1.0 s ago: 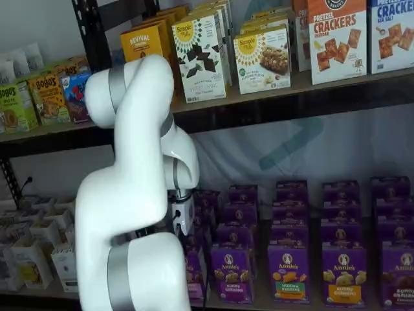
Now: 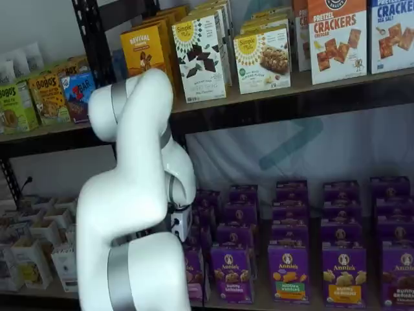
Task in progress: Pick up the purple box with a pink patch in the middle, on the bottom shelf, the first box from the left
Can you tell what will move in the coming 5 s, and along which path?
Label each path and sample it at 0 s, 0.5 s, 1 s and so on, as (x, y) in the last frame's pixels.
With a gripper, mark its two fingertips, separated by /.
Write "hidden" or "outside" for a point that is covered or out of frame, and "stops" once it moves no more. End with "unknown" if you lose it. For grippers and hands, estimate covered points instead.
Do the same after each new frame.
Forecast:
gripper: (180, 257)/(187, 237) (184, 260)/(191, 240) (187, 264)/(194, 245) (187, 269)/(194, 249) (187, 270)/(194, 251) (187, 269)/(192, 252) (187, 268)/(191, 252) (186, 269)/(191, 255) (187, 269)/(191, 258) (188, 268)/(190, 260) (186, 270)/(189, 261)

